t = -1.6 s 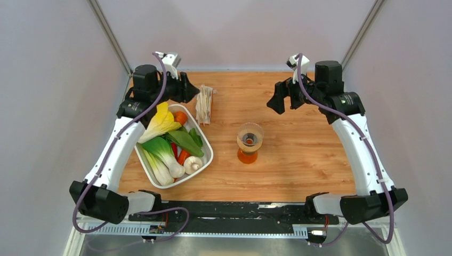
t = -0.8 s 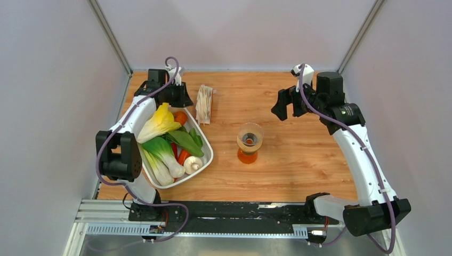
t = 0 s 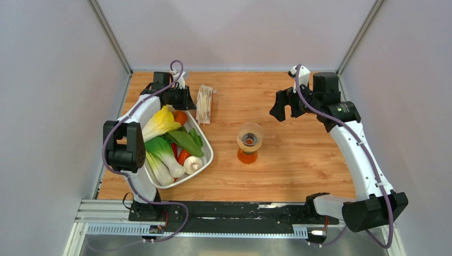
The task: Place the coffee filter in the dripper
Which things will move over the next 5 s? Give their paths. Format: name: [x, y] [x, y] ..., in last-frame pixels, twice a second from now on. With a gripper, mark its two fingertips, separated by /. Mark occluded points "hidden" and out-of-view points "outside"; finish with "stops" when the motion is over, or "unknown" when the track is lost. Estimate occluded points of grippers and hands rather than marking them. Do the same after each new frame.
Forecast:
white paper coffee filter: [199, 104] [199, 104] [198, 104] [197, 103] [199, 103] [217, 113] [232, 124] [231, 145] [236, 152] [237, 152] [245, 132]
robot's left gripper: [194, 108]/[196, 108] [195, 107]/[196, 107] [196, 105]/[196, 105] [194, 99]/[194, 99] [190, 97]/[190, 97] [198, 87]/[198, 87] [214, 122]/[214, 122] [220, 138]/[220, 138] [224, 146]/[224, 146] [227, 145]/[227, 145] [215, 103]/[215, 118]
robot's right gripper: [271, 112]/[288, 104] [270, 112]/[288, 104] [270, 112]/[287, 104] [269, 113]/[286, 104] [267, 113]/[283, 105] [264, 107]/[277, 94] [263, 104]/[273, 89] [245, 134]/[243, 121] [240, 143]/[233, 131] [234, 146]/[234, 146] [243, 122]/[243, 122]

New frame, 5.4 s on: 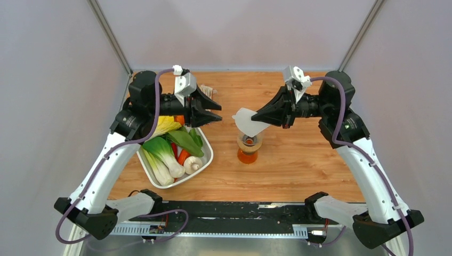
white paper coffee filter: [251, 122] [244, 127] [244, 128] [243, 130] [242, 132] [242, 130] [243, 131] [243, 131] [241, 128] [241, 130] [242, 134]
robot's left gripper: [221, 107]/[222, 117] [226, 121]/[225, 126] [226, 120]/[225, 127] [226, 123]/[226, 124] [227, 126]/[227, 126] [226, 126]/[226, 126] [228, 125]/[228, 125] [227, 121]/[227, 125] [226, 119]/[227, 127] [226, 127]/[226, 132] [226, 128]/[225, 137]
robot's right gripper: [251, 117]/[251, 117] [244, 121]/[244, 121] [244, 122]/[244, 122] [242, 125]/[242, 125] [241, 126]/[241, 126] [241, 122]/[241, 122] [240, 122]/[240, 122] [239, 122]/[239, 122] [239, 121]/[239, 121] [241, 126]/[241, 126] [242, 129]/[242, 129]

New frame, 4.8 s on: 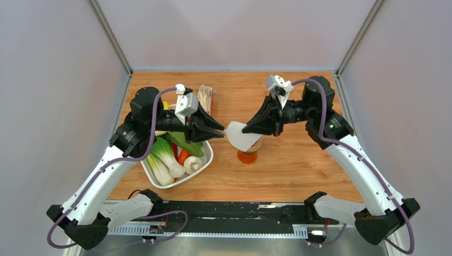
white paper coffee filter: [242, 135] [241, 133] [240, 132] [239, 131] [238, 133] [237, 138] [236, 143] [235, 146] [234, 147] stops
robot's left gripper: [225, 129]/[224, 135] [230, 129]/[230, 137] [230, 128]/[230, 128] [230, 131]/[230, 131] [229, 133]/[229, 133] [217, 126]/[217, 133] [221, 132]/[220, 138] [224, 139]/[223, 142] stops
robot's right gripper: [242, 130]/[242, 130] [241, 125]/[241, 125] [243, 128]/[242, 120] [242, 128]/[241, 121] [240, 131]/[240, 131] [241, 135]/[241, 135] [238, 142]/[238, 142] [237, 145]/[237, 145] [237, 147]/[237, 147] stops

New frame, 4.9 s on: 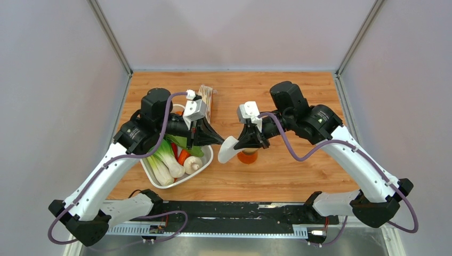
robot's left gripper: [224, 142]/[224, 142] [224, 139]/[224, 143] [224, 136]/[223, 142] [223, 134]/[223, 139] [222, 133]/[222, 139] [222, 135]/[223, 142] [226, 133]/[226, 140] [229, 129]/[230, 135] [225, 133]/[226, 140] stops

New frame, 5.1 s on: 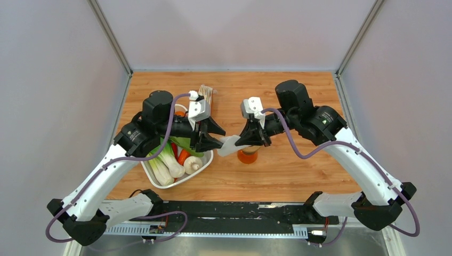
white paper coffee filter: [232, 145] [230, 143] [231, 138] [231, 134] [230, 136] [229, 138] [229, 140] [229, 139] [229, 140] [229, 138] [229, 134]
robot's left gripper: [226, 134]/[226, 146] [227, 136]/[227, 147] [227, 138]/[228, 148] [224, 135]/[225, 143] [227, 131]/[228, 140] [230, 125]/[231, 134] [232, 122]/[233, 129] [234, 122]/[235, 129] [233, 120]/[233, 127] [232, 123]/[232, 131] [231, 130]/[232, 139]
robot's right gripper: [235, 144]/[235, 144] [233, 141]/[233, 141] [232, 134]/[232, 134] [236, 130]/[236, 130] [235, 134]/[235, 134] [233, 135]/[233, 135] [232, 138]/[232, 138] [232, 138]/[232, 138] [233, 138]/[233, 138] [233, 136]/[233, 136] [234, 133]/[234, 133]

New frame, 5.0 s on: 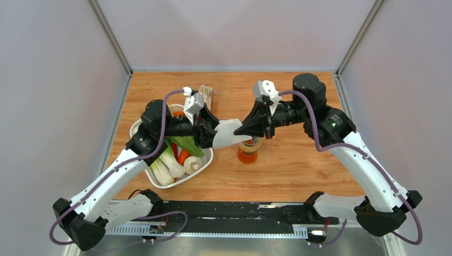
white paper coffee filter: [230, 134] [232, 130] [232, 123] [232, 117] [229, 113] [227, 112] stops
robot's left gripper: [231, 130]/[232, 139] [230, 126]/[230, 134] [233, 123]/[233, 127] [231, 119]/[231, 121] [228, 114]/[228, 115] [225, 112]/[225, 111] [225, 113]/[225, 111] [225, 113]/[225, 112] [224, 116]/[224, 116] stops
robot's right gripper: [234, 132]/[234, 132] [237, 129]/[237, 129] [238, 119]/[238, 119] [239, 110]/[239, 110] [237, 112]/[237, 112] [235, 110]/[235, 110] [234, 110]/[234, 110] [232, 113]/[232, 113] [236, 126]/[238, 115] [241, 122]/[243, 114] [241, 122]/[242, 118]

